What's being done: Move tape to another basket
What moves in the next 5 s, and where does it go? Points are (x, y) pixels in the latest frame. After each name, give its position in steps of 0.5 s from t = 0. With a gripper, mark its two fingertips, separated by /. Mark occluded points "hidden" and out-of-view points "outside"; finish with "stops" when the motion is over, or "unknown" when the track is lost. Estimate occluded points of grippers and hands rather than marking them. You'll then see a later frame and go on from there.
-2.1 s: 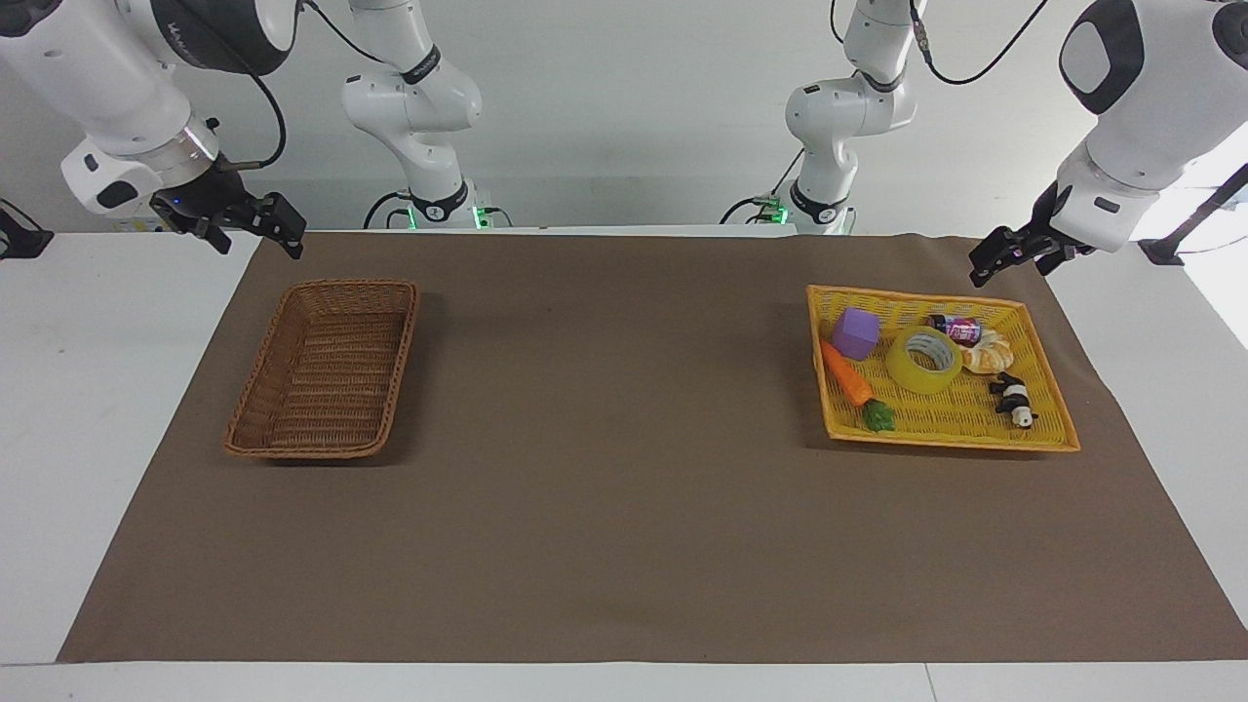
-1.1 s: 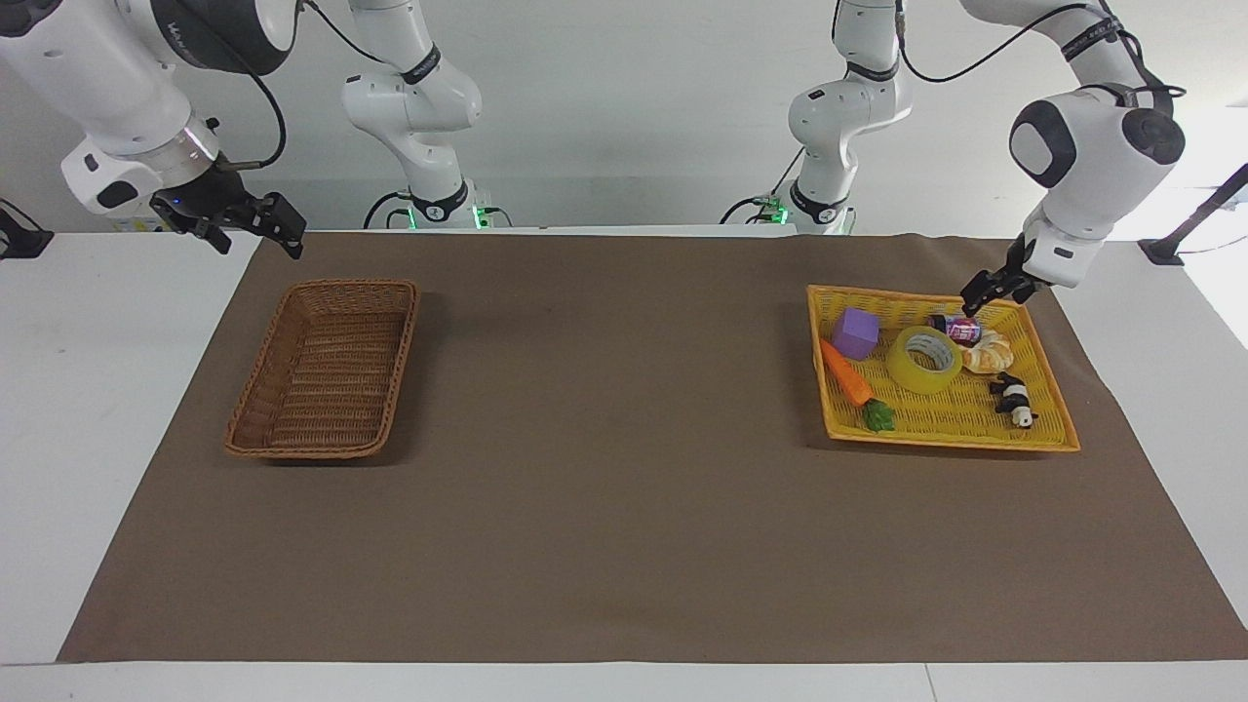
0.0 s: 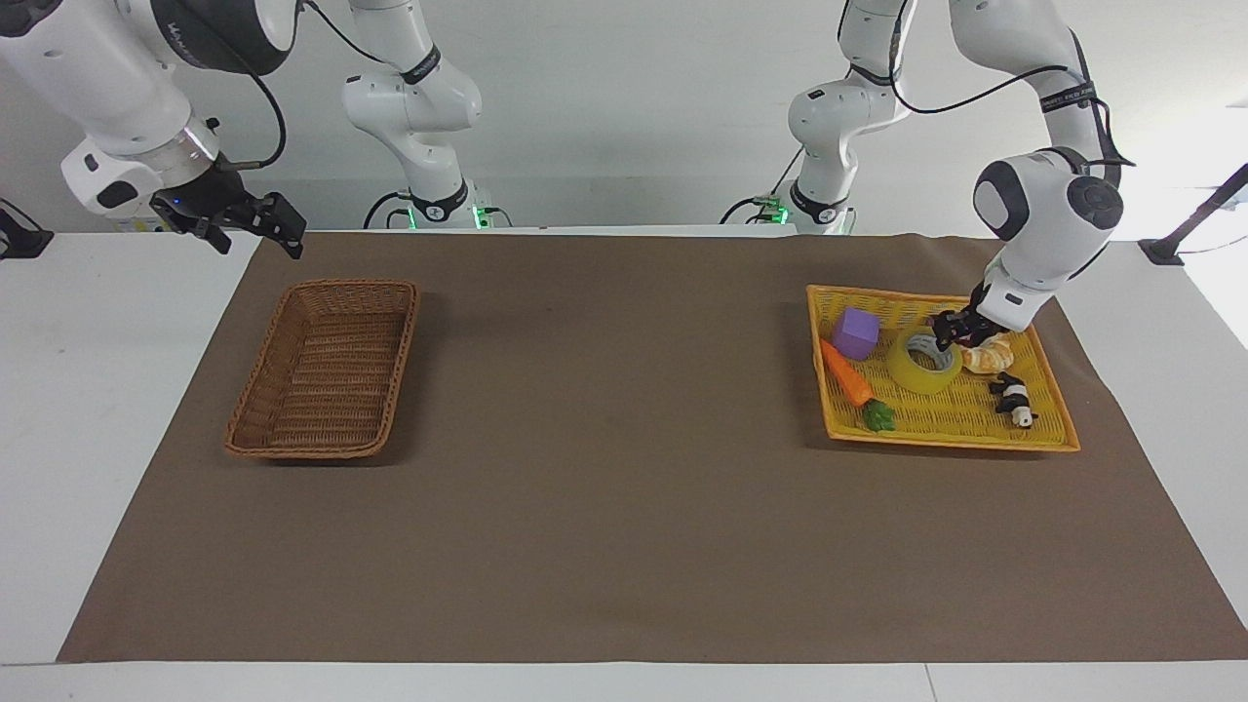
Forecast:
yellow tape roll: (924, 359) (924, 359) (924, 359) (924, 359) (924, 359) (924, 359) (924, 359) (917, 351) (896, 336) (796, 313) (758, 300)
robot's left gripper: (942, 348)/(975, 342) (935, 348)/(965, 344) (934, 349)/(962, 345) (933, 349)/(956, 346) (929, 351)/(952, 348) (924, 354)/(947, 351) (922, 357)/(943, 355) (931, 357)/(942, 356) (924, 338)/(935, 336) (808, 316)/(819, 313) (771, 304)/(782, 300)
robot's right gripper: (229, 248)/(295, 252) (229, 248)/(295, 252) (229, 248)/(295, 252) (229, 248)/(295, 252) (229, 248)/(295, 252) (229, 248)/(295, 252) (229, 248)/(295, 252) (229, 248)/(295, 252) (229, 248)/(295, 252) (229, 248)/(295, 252) (253, 258)/(322, 250)

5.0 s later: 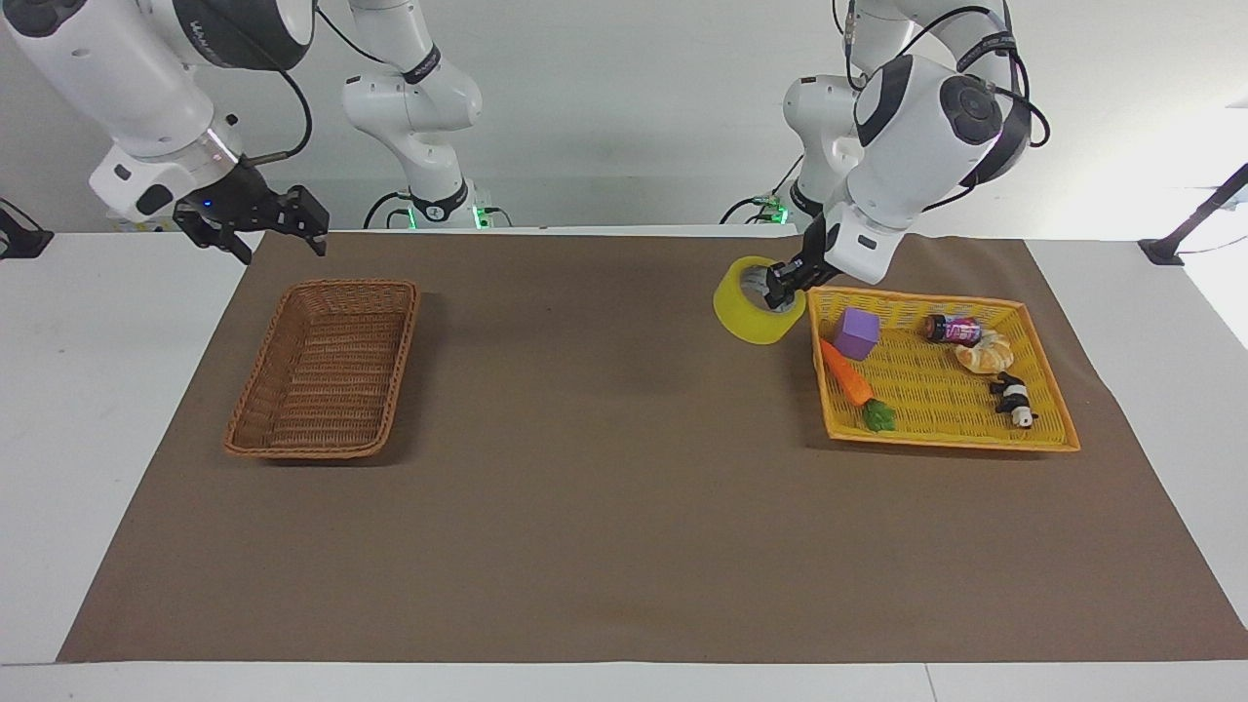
yellow tape roll: (759, 300) (739, 302) (757, 317) (790, 330) (796, 333) (784, 327) (764, 316) (741, 307) (725, 298) (710, 291) (704, 287)
robot's left gripper: (773, 304)/(784, 301) (748, 307)/(759, 304) (763, 320)/(774, 316) (807, 337)/(815, 332) (804, 336)/(813, 331) (796, 331)/(806, 327) (775, 320)/(785, 316) (754, 312)/(764, 308) (739, 304)/(750, 302) (726, 298)/(737, 296) (719, 295)/(731, 293)
robot's right gripper: (249, 257)/(318, 250) (422, 278)/(472, 242) (562, 312)/(590, 279) (657, 314)/(689, 281) (660, 316)/(692, 283) (660, 316)/(692, 283) (660, 316)/(692, 283) (659, 317)/(692, 283) (657, 323)/(690, 282) (671, 314)/(704, 271) (671, 313)/(703, 271)

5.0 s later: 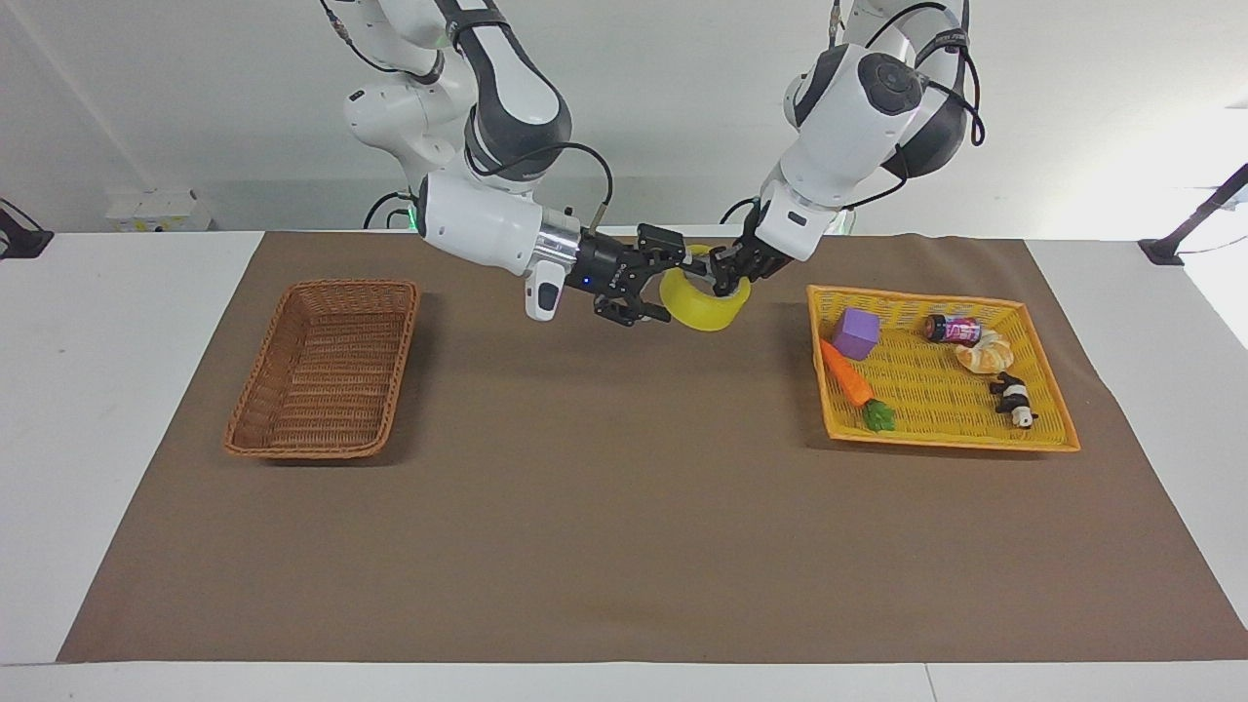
yellow tape roll: (704, 287) (704, 287) (704, 287) (704, 287) (704, 287) (704, 287) (702, 287) (609, 307) (394, 312) (338, 329) (350, 353)
robot's left gripper: (719, 295)/(731, 293) (719, 295)/(731, 293) (719, 295)/(731, 293) (720, 295)/(731, 293) (720, 295)/(731, 293) (715, 293)/(742, 288) (784, 267)/(829, 253) (949, 279)/(996, 265) (1018, 268)/(1063, 253) stops
robot's right gripper: (671, 314)/(703, 271) (666, 309)/(695, 271) (667, 308)/(692, 274) (671, 306)/(691, 278) (674, 303)/(691, 279) (673, 303)/(690, 279) (673, 303)/(690, 279) (586, 324)/(601, 302) (340, 320)/(349, 303) (314, 348)/(321, 334) (326, 363)/(335, 351)

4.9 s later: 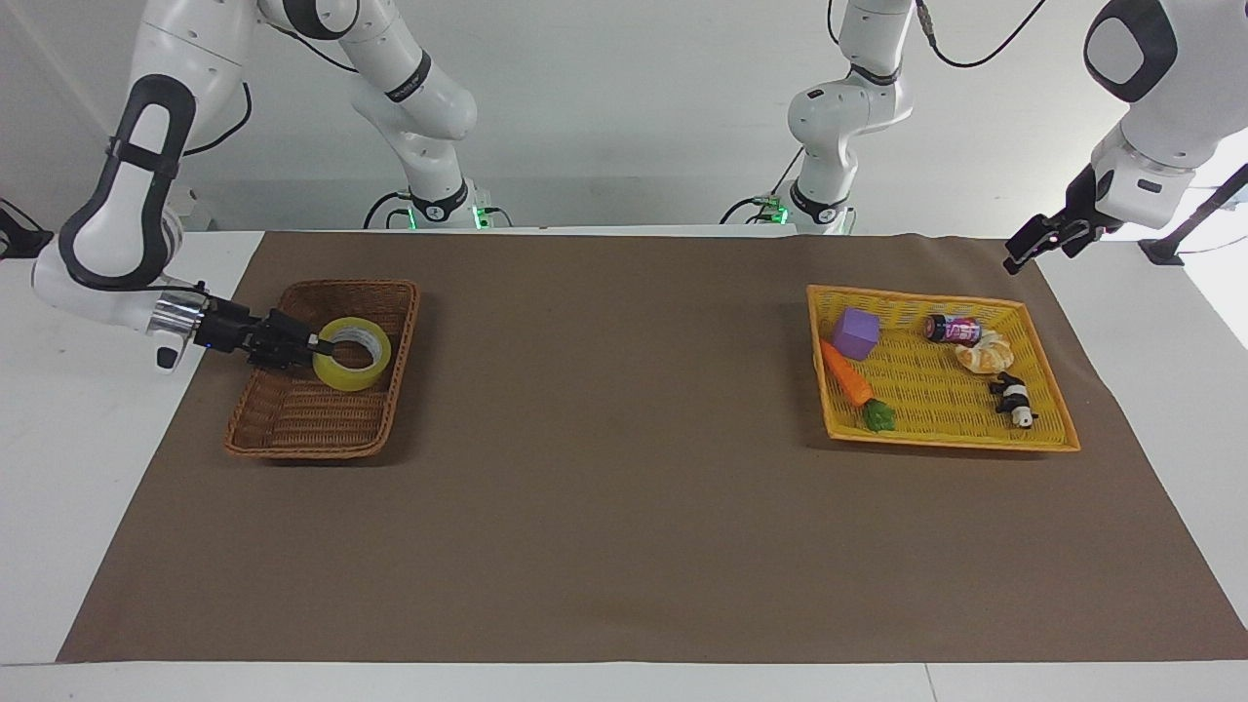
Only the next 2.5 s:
robot's left gripper: (1013, 268)/(1067, 251) (1015, 258)/(1070, 243) (1014, 257)/(1069, 243) (992, 261)/(1050, 251) (965, 262)/(1026, 255) (929, 260)/(994, 259)
robot's right gripper: (324, 364)/(333, 351) (316, 364)/(333, 341) (284, 356)/(313, 327) (261, 322)/(319, 292) (242, 249)/(310, 237) (239, 245)/(309, 238)

